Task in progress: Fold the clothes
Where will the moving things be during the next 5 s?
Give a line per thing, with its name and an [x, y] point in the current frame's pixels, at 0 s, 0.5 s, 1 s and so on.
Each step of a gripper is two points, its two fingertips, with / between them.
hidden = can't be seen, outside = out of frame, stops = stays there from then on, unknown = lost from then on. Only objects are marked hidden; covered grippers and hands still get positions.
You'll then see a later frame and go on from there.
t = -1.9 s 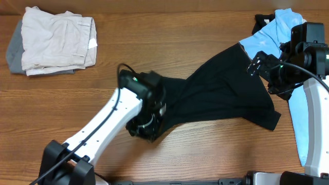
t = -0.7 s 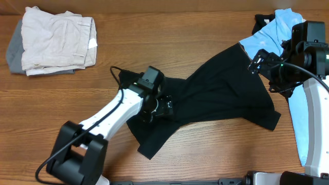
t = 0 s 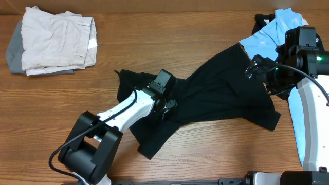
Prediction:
black t-shirt: [200, 100] [200, 100] [200, 100] [200, 100] [200, 100] [200, 100] [200, 100] [200, 99] [194, 94] [183, 86] [180, 85]
robot's left gripper: [159, 111]/[170, 104] [157, 110]/[170, 101] [156, 105]/[165, 99] [160, 100]/[160, 100] [159, 96]/[162, 94] [157, 99]/[163, 95] [158, 101]/[164, 98] [162, 100]/[162, 100] [162, 63]/[162, 63] [136, 26]/[137, 26] [130, 35]/[152, 31]

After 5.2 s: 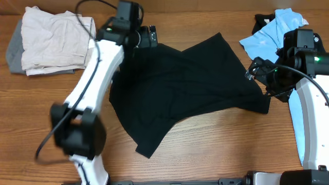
robot's left gripper: [129, 41]/[153, 36] [122, 74]/[150, 73] [144, 115]/[170, 122] [143, 129]/[166, 135] [141, 134]/[163, 137] [145, 135]/[162, 137] [141, 141]/[158, 144] [140, 149]/[156, 151] [141, 151]/[154, 153] [145, 150]/[153, 151] [146, 149]/[154, 150]
robot's right gripper: [245, 76]/[269, 91] [248, 80]/[272, 98] [264, 85]/[287, 106] [288, 86]/[307, 110] [286, 84]/[305, 108] [281, 87]/[298, 110] [278, 89]/[296, 112] [278, 89]/[295, 111] [279, 88]/[296, 110] [275, 87]/[286, 105] [267, 90]/[275, 105]

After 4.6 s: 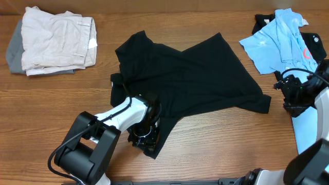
black t-shirt: [180, 85] [180, 85] [180, 85] [180, 85] [180, 85] [180, 85] [181, 83] [184, 82] [186, 96] [191, 106] [193, 91]
robot's left gripper: [145, 150]/[153, 151] [146, 149]/[154, 150] [146, 149]/[154, 150] [146, 149]/[155, 150] [146, 149]/[155, 150] [151, 148]/[152, 148] [148, 145]/[148, 145] [142, 123]/[142, 123] [129, 124]/[129, 124] [111, 104]/[111, 105] [119, 22]/[119, 21]
robot's right gripper: [272, 88]/[283, 107] [267, 90]/[275, 104] [264, 89]/[271, 101] [259, 92]/[267, 104] [259, 94]/[267, 105] [262, 101]/[264, 103] [269, 96]/[269, 96] [287, 82]/[287, 82] [297, 87]/[297, 87] [319, 81]/[319, 81] [317, 22]/[317, 22]

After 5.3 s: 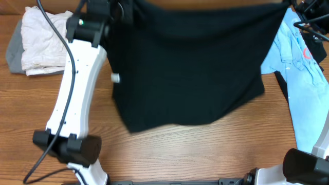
black t-shirt: [188, 65] [190, 5] [191, 23] [192, 42] [192, 60] [197, 67] [201, 74] [205, 80] [205, 80] [204, 80] [199, 82]
robot's left gripper: outside outside [106, 53]/[106, 53] [115, 85]/[115, 85] [144, 105]/[146, 106] [139, 129]/[142, 130] [139, 127]/[156, 130] [141, 94]/[142, 94] [139, 92]/[139, 92] [140, 95]/[140, 95] [127, 100]/[127, 100]
robot's right gripper: outside outside [259, 52]/[259, 52] [256, 74]/[256, 74] [276, 81]/[276, 81] [290, 88]/[290, 88] [285, 81]/[306, 102] [278, 79]/[293, 94] [274, 79]/[289, 92] stops

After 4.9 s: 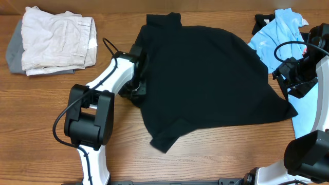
black t-shirt: [203, 80] [181, 87] stops
robot's left gripper: [133, 97]/[133, 97] [104, 98]/[105, 98] [91, 75]/[98, 74] [83, 66]/[107, 61] [105, 104]/[131, 103] [129, 133]/[150, 135] [135, 137]/[156, 137] [135, 138]/[156, 137] [138, 128]/[158, 129] [145, 129]/[161, 132] [149, 129]/[160, 133]
robot's right gripper: [274, 80]/[288, 92] [274, 79]/[288, 92] [273, 78]/[290, 93] [273, 81]/[297, 102] [276, 89]/[301, 111] [267, 105]/[291, 127] [256, 112]/[278, 132] [251, 110]/[268, 132] [250, 110]/[266, 131] [250, 109]/[267, 130] [251, 108]/[268, 128]

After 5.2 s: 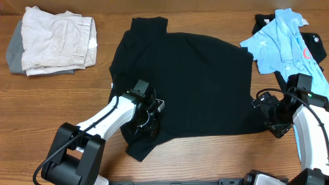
black t-shirt: [181, 87] [181, 87] [181, 87] [181, 87] [181, 87] [181, 90] [181, 93] [181, 95] stops
robot's left gripper: [151, 130]/[158, 132] [154, 132]/[154, 132] [153, 135]/[153, 135] [153, 135]/[153, 135] [153, 135]/[153, 135] [151, 139]/[151, 139] [145, 148]/[146, 148] [137, 152]/[139, 152] [125, 151]/[149, 153] stops
robot's right gripper: [252, 107]/[269, 128] [250, 111]/[265, 131] [252, 118]/[262, 132] [261, 119]/[269, 132] [262, 124]/[269, 134] [264, 125]/[267, 130] [264, 130]/[264, 130] [261, 140]/[261, 141] [266, 101]/[280, 120] [255, 81]/[256, 81] [247, 88]/[247, 88]

